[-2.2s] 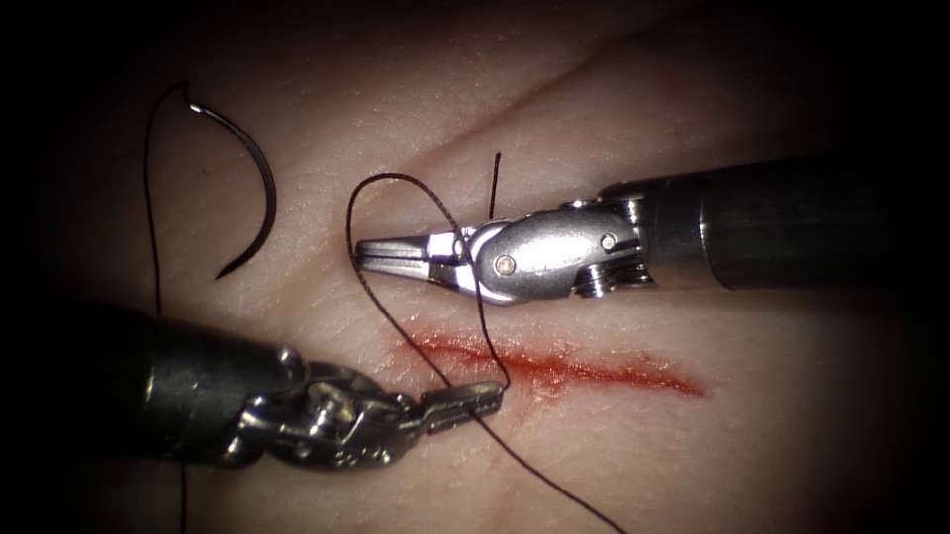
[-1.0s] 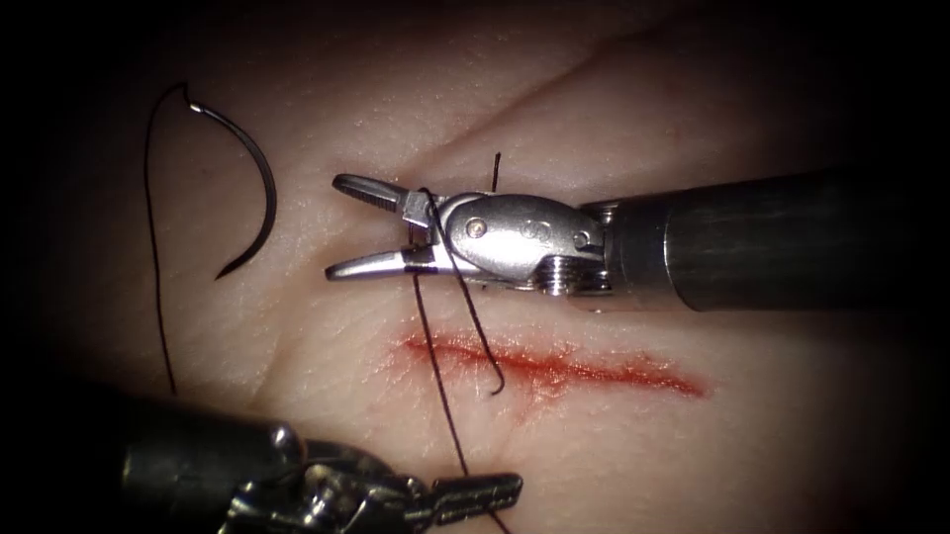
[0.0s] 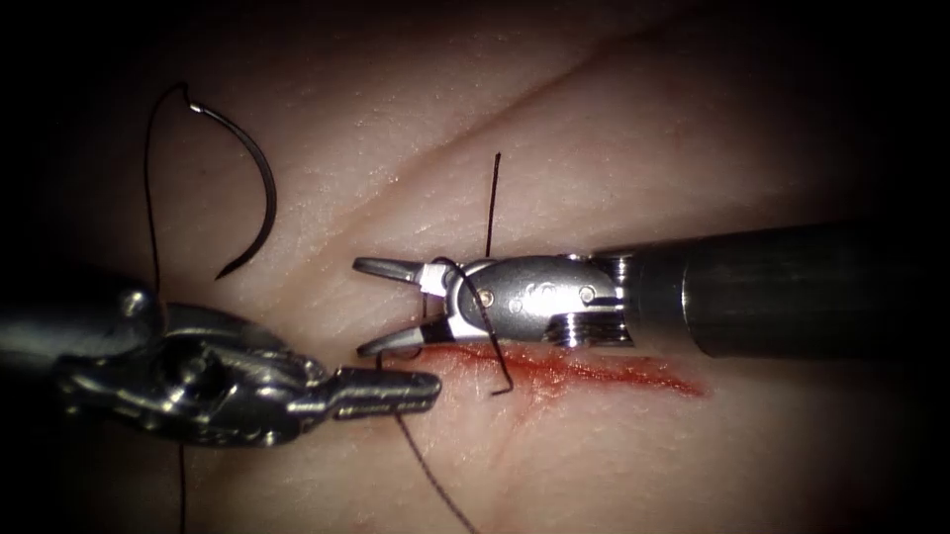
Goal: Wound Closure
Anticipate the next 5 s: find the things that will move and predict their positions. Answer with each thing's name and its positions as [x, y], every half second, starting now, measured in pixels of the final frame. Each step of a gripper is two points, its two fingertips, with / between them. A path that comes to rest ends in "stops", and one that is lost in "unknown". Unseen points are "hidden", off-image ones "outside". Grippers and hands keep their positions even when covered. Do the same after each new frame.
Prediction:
black suture thread: [395, 341] [401, 329] [405, 318] [409, 306] [411, 301] [408, 320] [404, 349] [416, 359] [428, 370] [442, 379] [460, 384]
left gripper: [439, 381]/[435, 399] [425, 264]/[419, 280] [419, 233]/[414, 249] [413, 202]/[409, 218] [401, 193]/[396, 209] [413, 271]/[410, 286] [417, 325]/[414, 338] [433, 356]/[431, 370] [448, 387]/[447, 402] [467, 414]/[467, 428] [499, 420]/[500, 435]
right gripper: [355, 264]/[358, 352] [362, 297]/[376, 383] [375, 298]/[394, 386] [389, 299]/[413, 389] [405, 295]/[432, 383] [420, 298]/[442, 359] [442, 297]/[463, 355] [457, 285]/[470, 352] [471, 273]/[477, 349] [485, 261]/[482, 342] [499, 245]/[482, 318]

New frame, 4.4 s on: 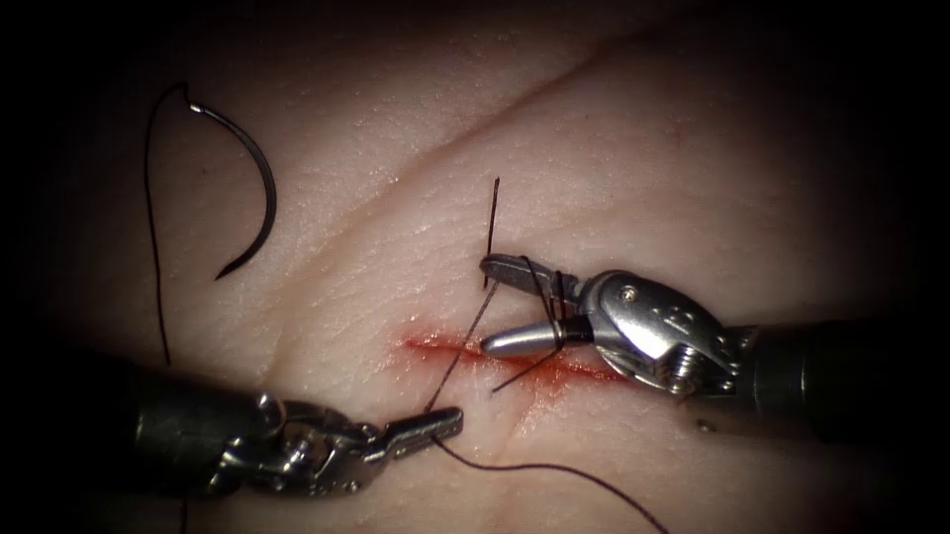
black suture thread: [438, 378] [456, 383] [470, 383] [470, 368] [467, 357] [450, 347] [431, 326] [434, 297] [436, 267] [438, 250] [440, 252]
left gripper: [460, 412]/[460, 427] [493, 419]/[494, 434] [514, 413]/[516, 428] [511, 383]/[513, 398] [504, 364]/[506, 379] [476, 343]/[477, 358] [441, 311]/[442, 328] outside outside outside outside
right gripper: [482, 264]/[482, 347] [496, 248]/[482, 323] [508, 234]/[481, 300] [503, 215]/[471, 272] [492, 197]/[457, 249] [480, 201]/[457, 235] [479, 240]/[474, 249] [481, 292]/[475, 300] [484, 343]/[476, 352] [483, 379]/[474, 388] [478, 393]/[468, 402]

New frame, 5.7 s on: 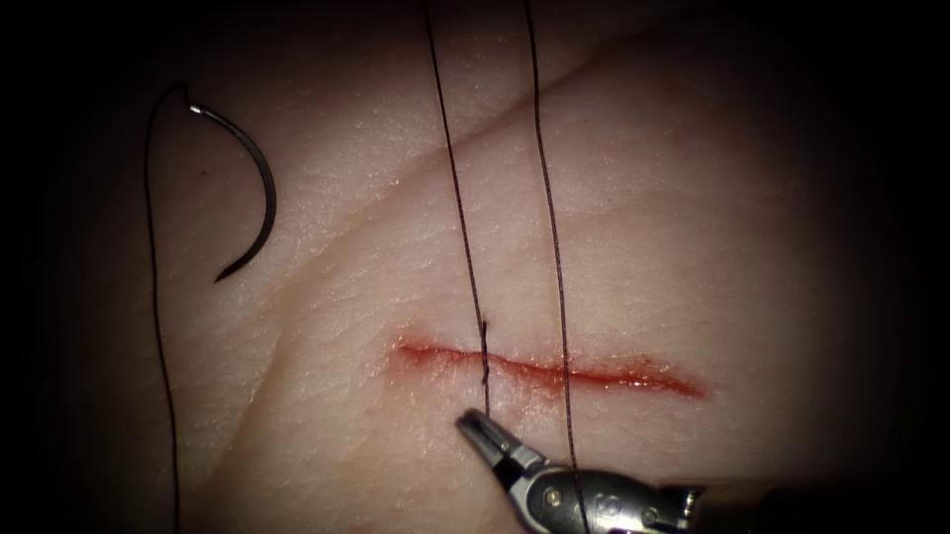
black suture thread: [442, 255] [443, 256] [444, 262] [445, 271] [447, 278] [432, 290] [419, 301] [406, 312] [403, 317] [417, 313] [431, 309]
left gripper: outside outside outside outside [448, 115]/[451, 133] [381, 262]/[382, 282] [401, 313]/[401, 332] [420, 363]/[421, 383] [426, 380]/[426, 400] [413, 348]/[412, 367] [399, 316]/[398, 333]
right gripper: [471, 412]/[460, 421] [471, 417]/[460, 427] [474, 431]/[454, 453] [502, 444]/[450, 518] [551, 405]/[509, 489] [509, 304]/[484, 386] [433, 276]/[418, 331] [357, 247]/[351, 275] [333, 238]/[334, 251] [385, 259]/[389, 273] [438, 281]/[445, 295]

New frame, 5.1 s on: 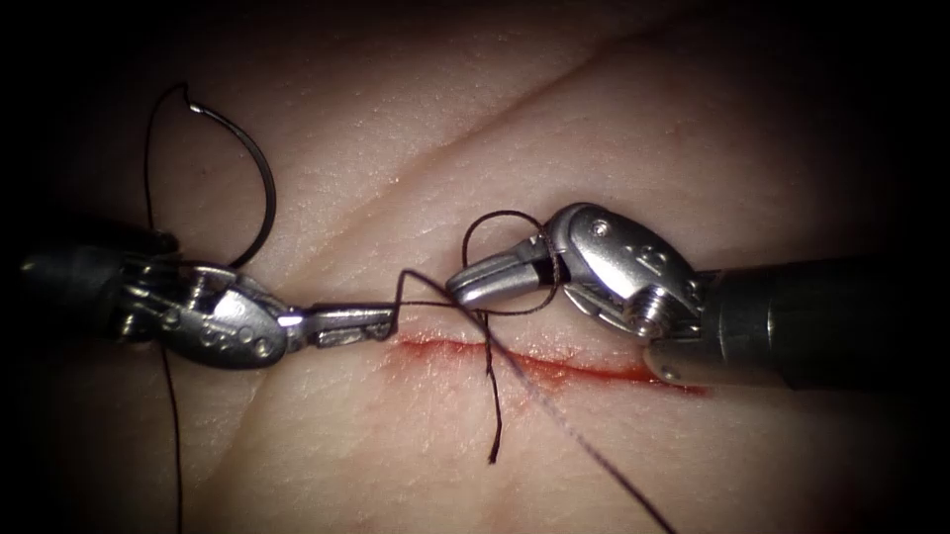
black suture thread: [433, 309] [443, 305] [445, 307] [444, 326] [445, 332] [441, 343] [429, 378] [422, 378] [416, 378] [419, 374] [419, 371]
left gripper: [396, 310]/[395, 326] [415, 285]/[415, 303] [422, 280]/[420, 298] [413, 292]/[413, 310] [411, 301]/[411, 317] [411, 333]/[411, 349] [416, 448]/[416, 464] outside outside outside outside
right gripper: [448, 285]/[456, 300] [450, 339]/[468, 361] [430, 352]/[491, 418] [433, 415]/[497, 473] [445, 445]/[509, 494] [465, 454]/[477, 465] [466, 424]/[478, 434] [474, 387]/[485, 397] [482, 350]/[493, 359] [484, 343]/[493, 350] [487, 314]/[496, 322]

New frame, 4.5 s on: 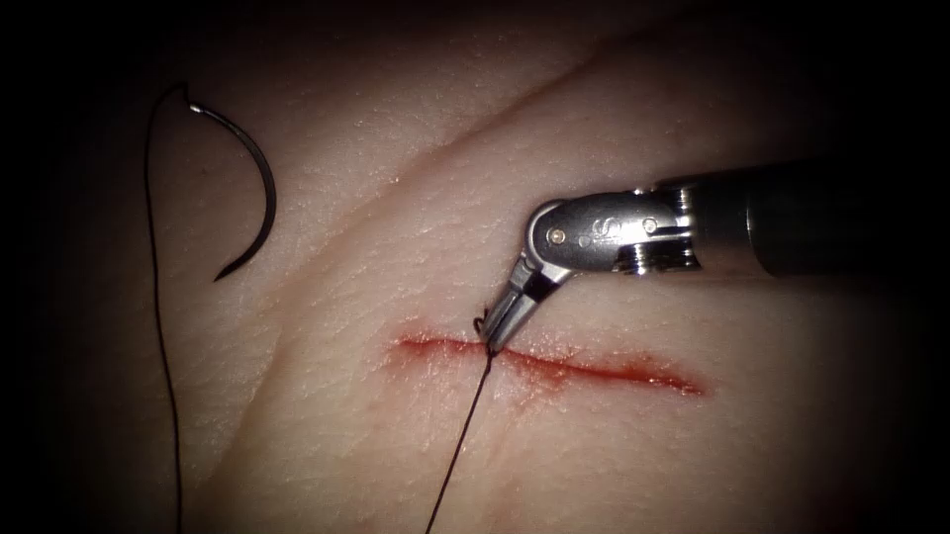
black suture thread: [419, 374] [419, 371] [420, 368] [420, 366] [420, 364] [426, 360] [423, 363] [433, 366] [454, 349] [458, 317] [455, 300]
left gripper: outside outside outside outside outside outside [465, 472]/[465, 498] [530, 348]/[530, 377] [585, 208]/[585, 235] [607, 147]/[608, 170] [601, 120]/[602, 139]
right gripper: [484, 343]/[493, 350] [487, 314]/[496, 322] [478, 304]/[488, 313] [475, 300]/[485, 309] [461, 221]/[511, 283] [503, 186]/[541, 264] [517, 239]/[527, 323] [496, 269]/[491, 355] [448, 296]/[440, 382] [398, 336]/[394, 396] [365, 375]/[365, 389]

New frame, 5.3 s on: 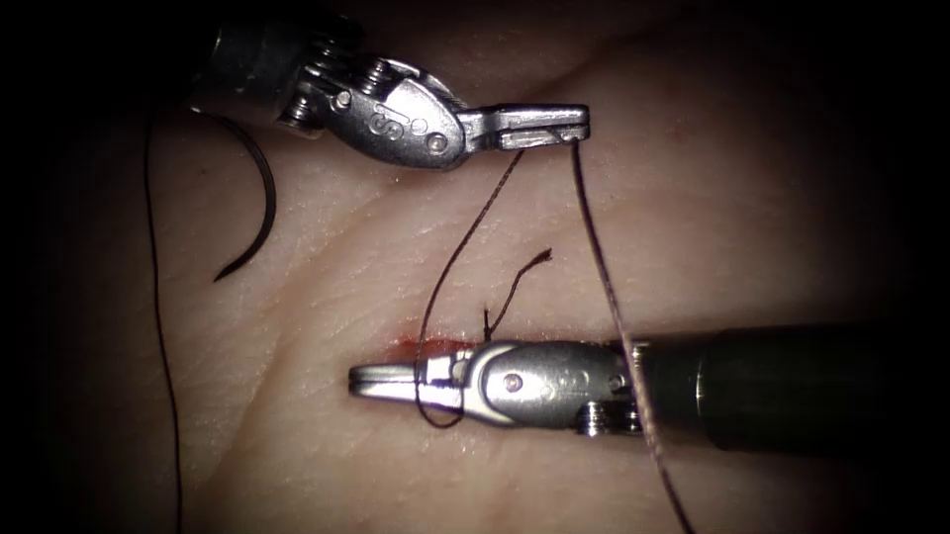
black suture thread: [450, 297] [453, 295] [433, 312] [414, 328] [403, 344] [428, 360] [445, 365] [451, 365] stops
left gripper: [588, 114]/[588, 132] [548, 108]/[548, 126] [504, 192]/[504, 209] [460, 276]/[460, 292] [432, 360]/[431, 376] [467, 445]/[465, 462] [494, 476]/[492, 494] [506, 471]/[504, 491] [513, 472]/[511, 491] [518, 474]/[516, 495] [514, 479]/[512, 500]
right gripper: [350, 374]/[350, 389] [361, 365]/[361, 381] [404, 334]/[403, 350] [447, 303]/[446, 320] [484, 272]/[479, 298] [501, 240]/[479, 313] [535, 235]/[503, 308] [541, 264]/[514, 313] [535, 279]/[514, 314] [535, 274]/[514, 301] [521, 258]/[499, 282]

